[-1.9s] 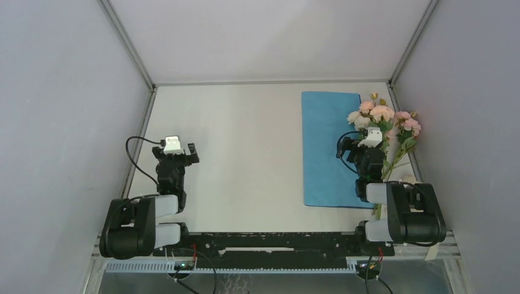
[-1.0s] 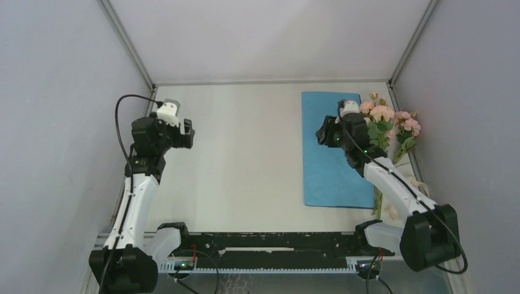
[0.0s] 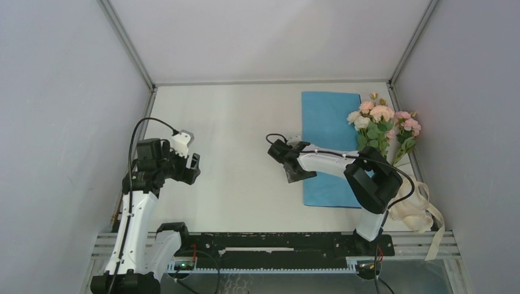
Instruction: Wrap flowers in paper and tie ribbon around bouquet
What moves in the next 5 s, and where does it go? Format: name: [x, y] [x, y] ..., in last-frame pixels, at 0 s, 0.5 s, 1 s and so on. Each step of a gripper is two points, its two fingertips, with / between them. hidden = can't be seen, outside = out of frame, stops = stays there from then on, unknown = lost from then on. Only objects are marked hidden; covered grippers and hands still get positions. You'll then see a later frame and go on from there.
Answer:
blue wrapping paper: [335, 150] [333, 152] [326, 156] [283, 155] [251, 152] [249, 152] [249, 152] [243, 155] [241, 158] [249, 159] [269, 159]
robot's left gripper: [181, 163]/[199, 171] [180, 163]/[199, 171] [180, 163]/[198, 171] [182, 165]/[200, 173] [191, 168]/[207, 177] [203, 173]/[214, 180] [208, 173]/[217, 178] [212, 172]/[220, 176] [211, 171]/[220, 176] [220, 152]/[232, 173] [224, 154]/[234, 178]
robot's right gripper: [300, 179]/[313, 175] [310, 180]/[321, 177] [319, 182]/[319, 182] [249, 186]/[252, 185] [246, 178]/[263, 173] [290, 147]/[302, 149] [278, 145]/[287, 147] [273, 151]/[276, 151] [257, 158]/[257, 158] [254, 146]/[254, 146] [258, 128]/[258, 128]

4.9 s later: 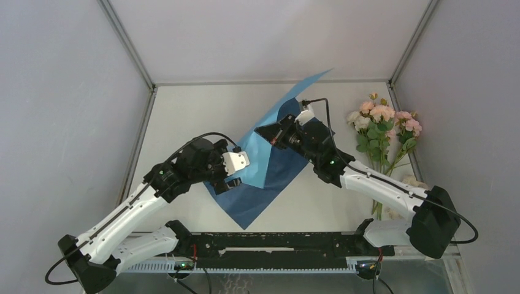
blue wrapping paper: [269, 158] [270, 166] [264, 169] [262, 157] [260, 150] [261, 153] [262, 154] [265, 153] stops
white rose stem: [370, 151] [370, 151] [370, 151] [370, 151] [370, 151] [370, 151] [370, 151] [370, 151] [370, 151] [372, 146] [374, 141]
robot's left gripper: [225, 156]/[234, 180] [226, 156]/[229, 162] [224, 151]/[224, 151] [213, 156]/[213, 156] [211, 161]/[217, 156] [192, 164]/[207, 156] [178, 156]/[195, 152] [205, 169]/[217, 169] [218, 172]/[230, 174] [205, 160]/[221, 162] [205, 160]/[221, 162]
robot's right gripper: [257, 129]/[257, 129] [268, 126]/[268, 126] [281, 131]/[291, 134] [292, 144]/[305, 144] [305, 161]/[320, 163] [313, 169]/[328, 170] [335, 159]/[350, 164] [335, 161]/[348, 166] [351, 153]/[363, 160] [367, 159]/[378, 163] [371, 159]/[371, 159]

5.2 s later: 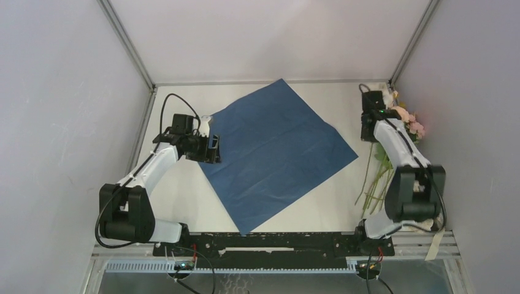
white rose stem: [375, 138] [335, 95] [269, 117] [266, 128] stops
peach rose stem: [387, 146] [377, 149] [366, 151] [364, 147] [367, 137] [358, 128] [287, 124] [239, 124] [234, 129] stops
pink rose stem: [387, 159] [387, 159] [387, 159] [387, 159] [387, 159] [387, 159] [387, 159] [387, 159] [386, 159] [383, 157] [378, 148]
pink rose stem with bud: [400, 154] [400, 154] [400, 154] [400, 154] [400, 154] [400, 154] [400, 154] [400, 154] [400, 154] [397, 154] [389, 152]
dark orange rose stem: [390, 166] [390, 166] [390, 166] [390, 166] [390, 166] [390, 166] [390, 166] [390, 166] [390, 166] [388, 165] [380, 160]
robot's right gripper: [375, 141]/[375, 141] [312, 102]/[312, 102] [272, 123]/[285, 123] [360, 149]/[378, 153] [364, 164]/[366, 165] [353, 130]/[353, 130] [256, 117]/[256, 117] [273, 137]/[284, 135] [362, 153]/[371, 158] [383, 161]/[393, 168] [377, 164]/[377, 164]

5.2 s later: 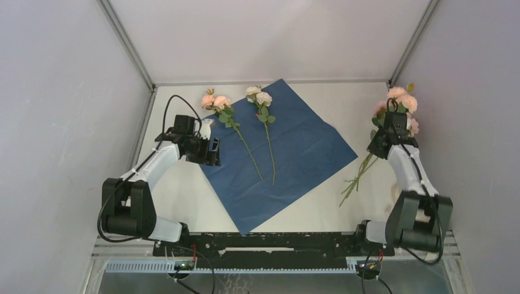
large peach rose stem: [384, 136] [383, 123] [366, 107] [278, 104] [266, 125] stops
pink rose stem: [375, 145] [372, 133] [354, 121] [269, 115] [255, 133] stops
pink rose stem with bud: [385, 151] [368, 148] [365, 151] [365, 151] [365, 151] [365, 151] [366, 150] [387, 114] [290, 113] [248, 121] [248, 122]
dark orange rose stem: [377, 158] [364, 153] [363, 155] [363, 156] [363, 156] [363, 156] [365, 157] [365, 155] [365, 155] [366, 155] [357, 140]
robot's right gripper: [373, 152]/[373, 152] [371, 142]/[371, 142] [360, 136]/[360, 136] [275, 120]/[275, 120] [286, 139]/[299, 140] [359, 151]/[372, 159] [366, 160]/[366, 160] [383, 127]/[383, 127] [264, 106]/[264, 106] [271, 128]/[285, 127] [357, 145]/[372, 153]

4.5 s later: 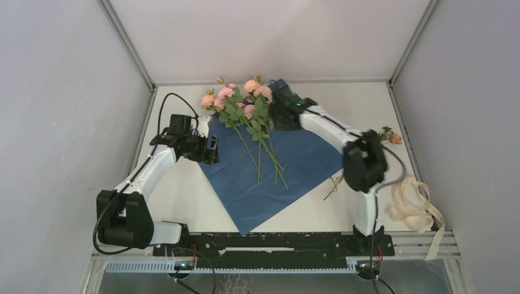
dark orange rose stem: [366, 155] [356, 138] [347, 122] [326, 110] [263, 121] [263, 124] [263, 125] [259, 128] [255, 132] stops
robot's left gripper: [203, 157]/[219, 161] [203, 157]/[219, 161] [203, 158]/[219, 161] [203, 158]/[219, 161] [203, 157]/[218, 161] [213, 153]/[218, 153] [233, 148]/[238, 148] [239, 149]/[244, 150] [215, 161]/[228, 177] [231, 201]/[229, 225] [242, 198]/[237, 221]
robot's right gripper: [277, 129]/[291, 128] [357, 146]/[372, 154] [369, 148]/[369, 148] [316, 101]/[316, 101] [255, 114]/[263, 114] [279, 132]/[280, 132] [273, 153]/[273, 153] [260, 160]/[260, 160] [271, 188]/[282, 186] [255, 215]/[267, 215] [246, 207]/[256, 209]

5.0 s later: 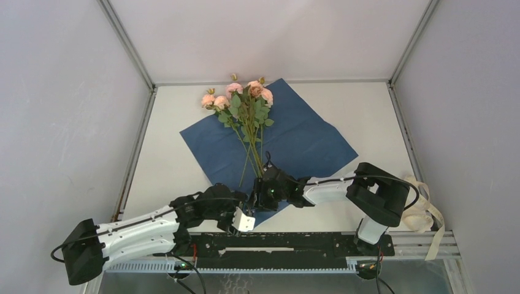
robot's left gripper: [243, 197]/[238, 220] [238, 206]/[238, 207] [243, 206]/[236, 222] [247, 201]/[244, 209] [242, 205]/[242, 205] [245, 197]/[245, 197] [244, 199]/[244, 199] [243, 200]/[243, 200] [243, 200]/[243, 200] [243, 194]/[242, 202] [236, 179]/[237, 202]
robot's right gripper: [246, 207]/[256, 209] [253, 202]/[262, 204] [260, 202]/[268, 204] [258, 201]/[266, 203] [264, 200]/[272, 200] [270, 214]/[276, 203] [263, 209]/[268, 194] [267, 206]/[271, 191] [269, 209]/[273, 193] [270, 204]/[270, 204] [268, 193]/[268, 193]

